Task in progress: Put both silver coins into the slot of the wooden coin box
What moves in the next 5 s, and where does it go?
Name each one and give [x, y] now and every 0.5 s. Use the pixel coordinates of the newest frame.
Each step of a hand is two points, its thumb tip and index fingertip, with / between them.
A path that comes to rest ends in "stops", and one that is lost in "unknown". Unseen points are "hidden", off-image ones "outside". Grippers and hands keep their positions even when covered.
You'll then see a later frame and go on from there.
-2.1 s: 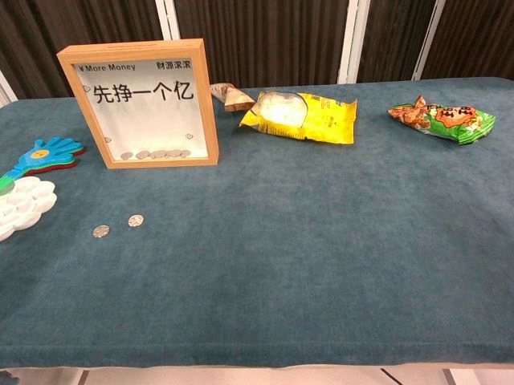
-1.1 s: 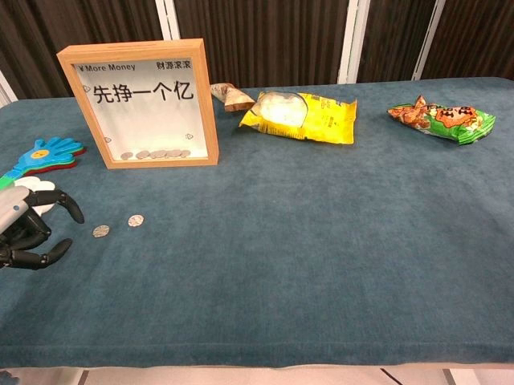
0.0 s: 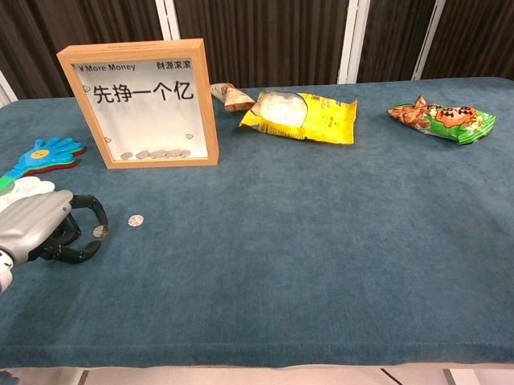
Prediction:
silver coin: [101, 231] [101, 230] [100, 230] [98, 230] [97, 229] [98, 227] [97, 224] [89, 196] [55, 61] [101, 12] [129, 29]
silver and black robot hand: [100, 242]/[105, 225] [98, 241]/[105, 227] [97, 237]/[104, 227] [97, 233]/[101, 225] [95, 231]/[99, 220] [96, 229]/[98, 223] [97, 225]/[97, 221] [87, 196]/[86, 192] [51, 58]/[49, 52] [98, 12]/[98, 5] [125, 31]/[127, 24]

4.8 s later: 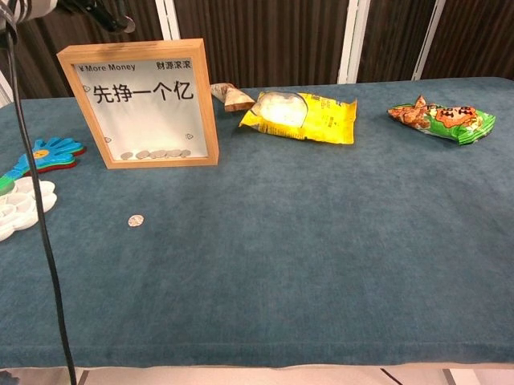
silver coin: [126, 25] [133, 36] [135, 43] [165, 130] [173, 152] stops
silver and black robot hand: [123, 26]/[124, 19] [128, 38]/[132, 32] [130, 45]/[134, 38] [131, 38]/[138, 21] [108, 127]/[122, 108] [93, 215]/[107, 194] [118, 229]/[127, 212] [137, 230]/[145, 215] [137, 231]/[145, 217] [132, 230]/[138, 219] [133, 228]/[139, 219]

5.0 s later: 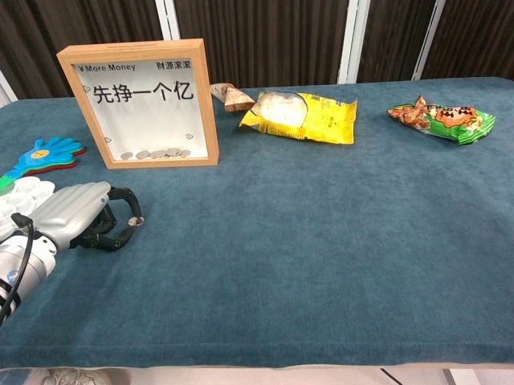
silver coin: [136, 221] [136, 220] [135, 217] [135, 217] [135, 216] [136, 213] [131, 201] [110, 152] [92, 23] [105, 14] [115, 25]
silver and black robot hand: [133, 228]/[139, 219] [132, 225]/[138, 217] [132, 225]/[137, 214] [131, 220]/[136, 209] [133, 218]/[136, 211] [134, 215]/[136, 210] [130, 202]/[130, 198] [108, 155]/[108, 148] [88, 26]/[88, 18] [102, 16]/[102, 10] [112, 27]/[113, 21]

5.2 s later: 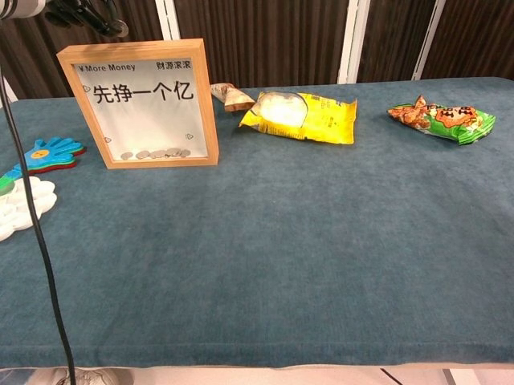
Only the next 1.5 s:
silver coin: [119, 29] [125, 39] [142, 100] [157, 153]
silver and black robot hand: [115, 31]/[116, 25] [120, 42]/[123, 35] [118, 39]/[125, 33] [68, 47]/[81, 33]

